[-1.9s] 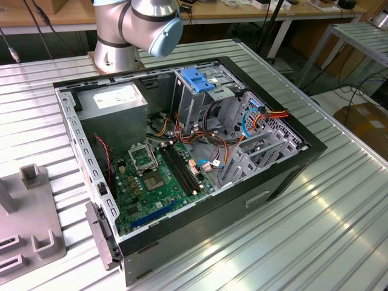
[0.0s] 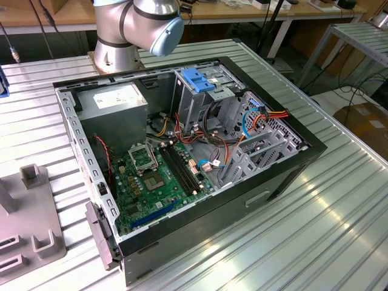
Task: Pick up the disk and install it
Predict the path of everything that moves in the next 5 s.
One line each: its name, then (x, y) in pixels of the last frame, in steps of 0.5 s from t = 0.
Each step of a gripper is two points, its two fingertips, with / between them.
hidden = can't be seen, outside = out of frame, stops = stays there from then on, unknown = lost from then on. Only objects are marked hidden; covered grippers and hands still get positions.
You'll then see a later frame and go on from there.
hard disk in blue caddy: (2, 84) (5, 74) (7, 64) (10, 59) (11, 56) (13, 53) (15, 51) (20, 49) (24, 48) (28, 47) (32, 47)

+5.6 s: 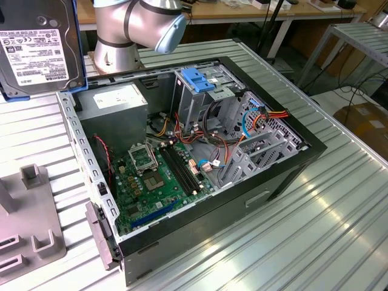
hard disk in blue caddy: (38, 46) (42, 46) (47, 45) (52, 44) (58, 44) (65, 44) (72, 43) (77, 43) (84, 43) (89, 43) (95, 44)
gripper: (1, 19)/(3, 31) (9, 19)/(12, 30) (17, 19)/(19, 30) (25, 19)/(28, 30) (34, 18)/(38, 29) (41, 18)/(45, 29) (49, 18)/(53, 29) (56, 18)/(61, 29) (62, 18)/(67, 29) (68, 19)/(72, 30) (71, 22)/(76, 33)

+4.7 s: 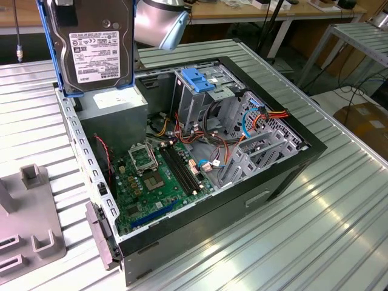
hard disk in blue caddy: (90, 44) (98, 45) (105, 46) (113, 46) (124, 46) (132, 46) (132, 46) (133, 47) (136, 48) (141, 49) (146, 50)
gripper: (69, 20)/(74, 31) (73, 23)/(79, 34) (82, 25)/(88, 36) (92, 26)/(98, 37) (104, 27)/(110, 37) (112, 27)/(119, 37) (113, 27)/(120, 37) (114, 28)/(120, 38) (115, 29)/(121, 40) (116, 31)/(123, 42) (118, 33)/(125, 44)

